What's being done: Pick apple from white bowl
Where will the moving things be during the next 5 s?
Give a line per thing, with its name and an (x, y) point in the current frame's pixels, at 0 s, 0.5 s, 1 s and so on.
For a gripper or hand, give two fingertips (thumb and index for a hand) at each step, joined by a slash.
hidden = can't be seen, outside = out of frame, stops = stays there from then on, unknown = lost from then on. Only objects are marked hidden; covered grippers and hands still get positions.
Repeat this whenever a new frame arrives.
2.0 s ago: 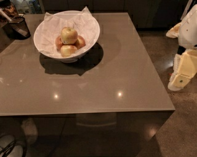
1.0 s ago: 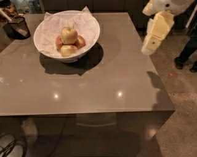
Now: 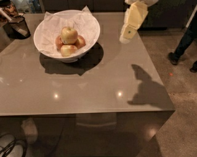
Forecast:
robot gripper: (124, 41)/(126, 2) (108, 34)/(112, 0) (103, 32)/(108, 0) (93, 27)/(98, 0) (86, 26)/(92, 0) (79, 28)/(85, 1) (74, 29)/(80, 2) (70, 31)/(76, 5) (68, 32)/(74, 8) (66, 34)/(73, 11) (65, 36)/(72, 15)

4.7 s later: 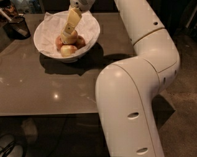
yellow-red apple: (69, 36) (69, 36) (69, 36) (69, 36) (69, 36) (69, 36) (69, 36) (69, 36) (69, 36) (68, 34) (66, 30)
robot gripper: (66, 35)/(72, 12) (65, 37)/(72, 16) (64, 40)/(71, 19) (64, 41)/(71, 22) (63, 42)/(70, 23) (64, 42)/(70, 24) (64, 43)/(70, 25) (64, 44)/(71, 27) (65, 43)/(71, 29) (64, 41)/(70, 29) (61, 36)/(68, 24)
passer-by's hand: outside outside outside outside outside outside outside outside outside (136, 7)/(138, 8) (116, 7)/(119, 9)

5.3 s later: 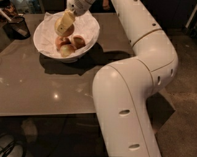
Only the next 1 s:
yellow-red apple: (64, 27) (59, 24) (55, 25)
robot gripper: (59, 33)/(66, 21) (54, 30)/(61, 18) (49, 32)/(57, 18)
passer-by's hand: (103, 8)/(106, 9) outside (24, 11)/(29, 12)

